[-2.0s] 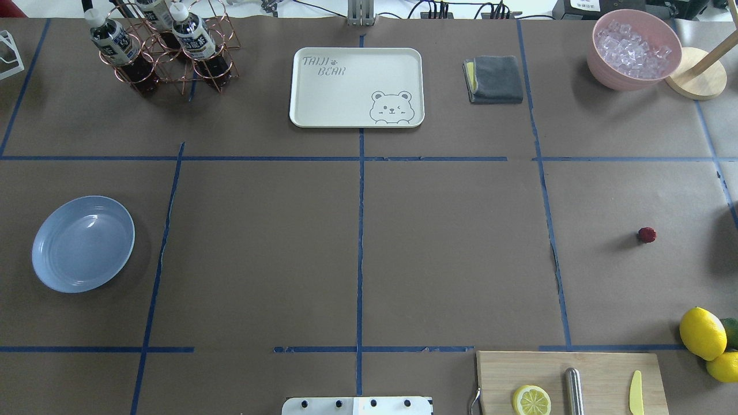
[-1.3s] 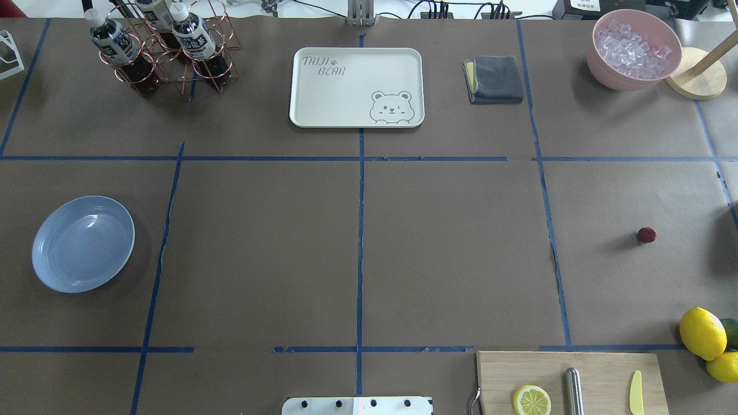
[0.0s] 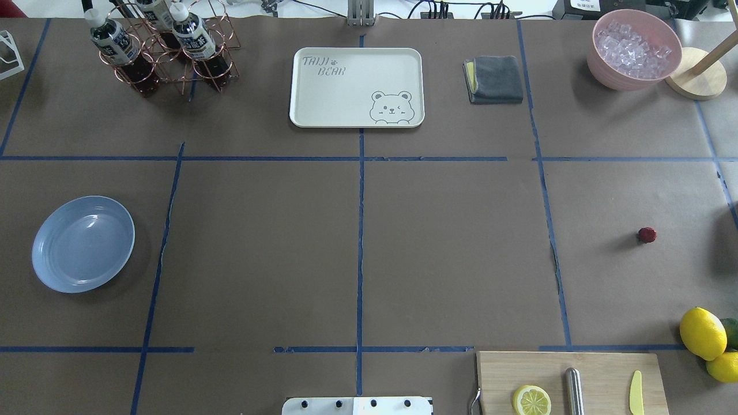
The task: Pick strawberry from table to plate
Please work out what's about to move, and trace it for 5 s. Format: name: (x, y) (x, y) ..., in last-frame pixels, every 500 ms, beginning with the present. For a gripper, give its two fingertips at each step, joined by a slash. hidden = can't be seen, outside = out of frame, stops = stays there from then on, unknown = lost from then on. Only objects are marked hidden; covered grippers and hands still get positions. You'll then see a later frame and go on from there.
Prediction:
blue plate: (83, 243) (83, 243) (85, 244) (88, 245) (90, 246) (134, 218) (194, 182) (307, 194) (335, 213) (354, 233) (361, 240)
robot's left gripper: outside outside (11, 197)/(31, 202) (23, 230)/(42, 235) (45, 242)/(49, 243) (64, 231)/(65, 232) (146, 179)/(147, 179) (273, 199)/(274, 199) (305, 234)/(306, 234) (310, 237)/(312, 237) (296, 228)/(318, 232)

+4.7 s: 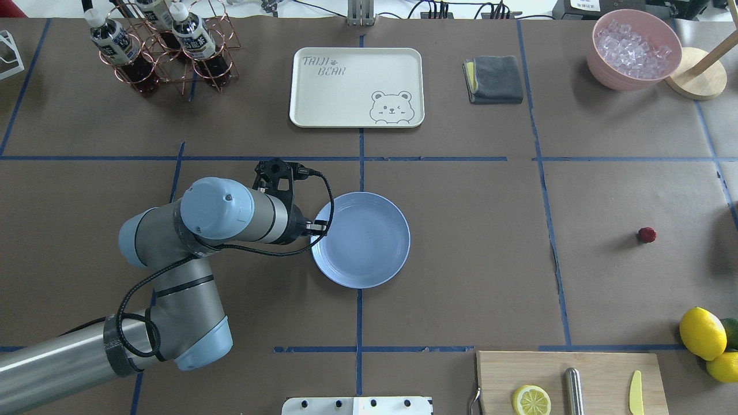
red strawberry: (646, 235) (646, 235) (646, 235) (646, 235) (646, 235) hidden hidden hidden (565, 201) (441, 193) (374, 201)
robot's left gripper: (311, 236)/(313, 237) (269, 205)/(303, 214) (92, 97)/(130, 123) outside outside stops
robot's right gripper: outside outside (694, 147)/(729, 133) (627, 173)/(665, 162) (625, 217)/(664, 206) (628, 235)/(667, 224) (628, 235)/(662, 224) (636, 232)/(648, 228) (559, 200)/(572, 196) (421, 182)/(436, 180) (357, 207)/(371, 205)

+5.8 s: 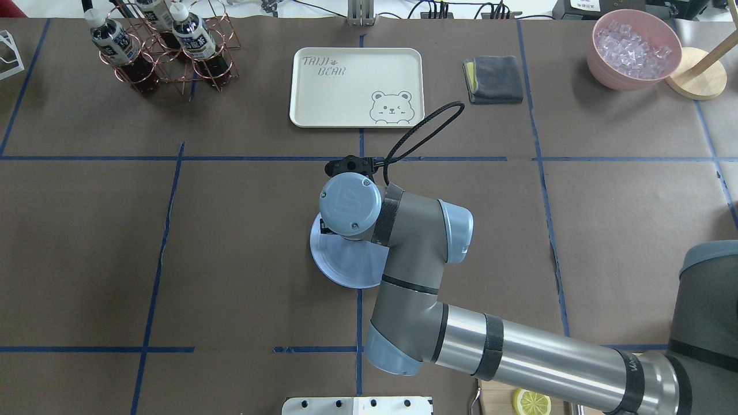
robot's right gripper: (351, 229)/(366, 228) (348, 233)/(368, 230) (369, 180)/(412, 175) (506, 123)/(544, 109) (693, 120)/(727, 98) outside outside outside stops

